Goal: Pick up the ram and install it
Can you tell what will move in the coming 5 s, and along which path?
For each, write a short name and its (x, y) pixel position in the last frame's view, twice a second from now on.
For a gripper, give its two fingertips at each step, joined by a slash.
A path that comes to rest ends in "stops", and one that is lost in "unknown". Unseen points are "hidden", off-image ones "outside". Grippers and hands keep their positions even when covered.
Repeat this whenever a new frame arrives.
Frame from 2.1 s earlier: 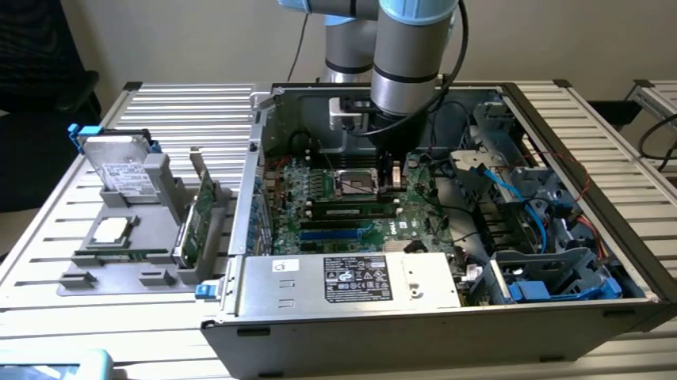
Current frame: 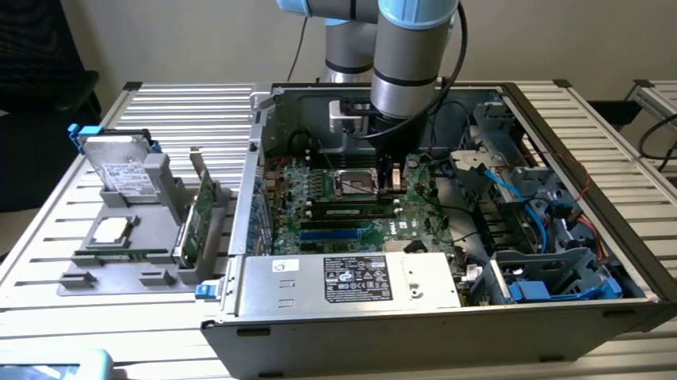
gripper: (383, 204)/(383, 204) (383, 201)/(383, 201) (377, 198)/(377, 198) (364, 198)/(364, 199) (352, 199)/(352, 199) (342, 199)/(342, 199) (334, 199)/(334, 200) (331, 199)/(331, 199) (328, 199)/(328, 199) stops

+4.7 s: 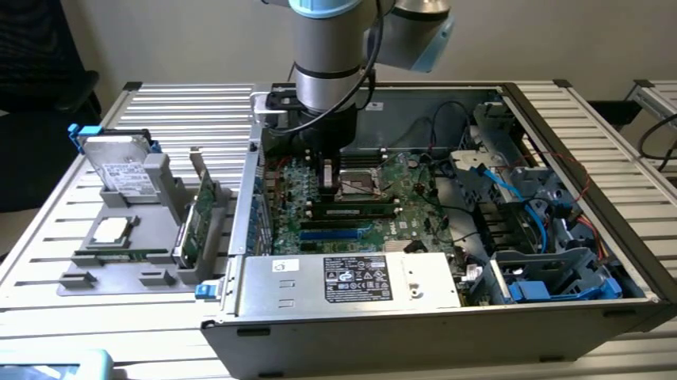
gripper: (327, 201)/(327, 201) (326, 202)/(326, 202) (326, 203)/(326, 203) (326, 204)/(326, 205) (326, 206)/(326, 206) (326, 206)/(326, 206) (327, 202)/(327, 202) (332, 201)/(332, 201) (339, 200)/(339, 200) (345, 199)/(345, 200) (351, 199)/(351, 199)

